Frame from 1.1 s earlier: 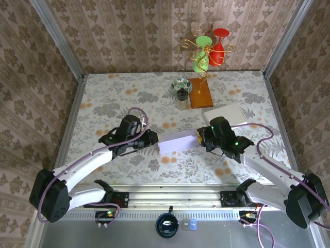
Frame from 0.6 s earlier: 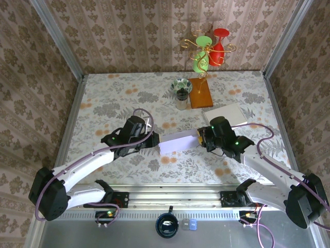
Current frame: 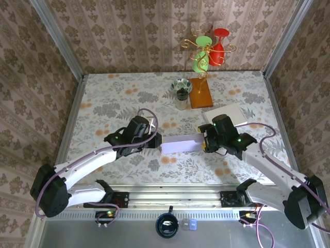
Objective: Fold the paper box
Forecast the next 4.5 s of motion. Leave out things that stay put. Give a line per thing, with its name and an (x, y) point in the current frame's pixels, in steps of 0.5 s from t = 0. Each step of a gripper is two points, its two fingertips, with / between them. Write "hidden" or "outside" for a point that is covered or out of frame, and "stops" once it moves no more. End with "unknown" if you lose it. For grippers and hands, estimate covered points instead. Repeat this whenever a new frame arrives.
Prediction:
robot's left gripper: (160, 140)/(161, 140) (159, 140)/(163, 141) (151, 133)/(156, 132) (150, 142)/(155, 139) (148, 143)/(153, 140) (117, 127)/(133, 120) (95, 131)/(114, 124) (89, 132)/(107, 125) (93, 126)/(111, 123) (96, 122)/(114, 120)
robot's right gripper: (199, 131)/(202, 144) (195, 132)/(196, 140) (193, 134)/(195, 141) (192, 137)/(198, 146) (201, 134)/(207, 141) (239, 118)/(259, 128) (235, 128)/(255, 133) (228, 117)/(246, 120) (222, 114)/(240, 115) (222, 114)/(240, 115)

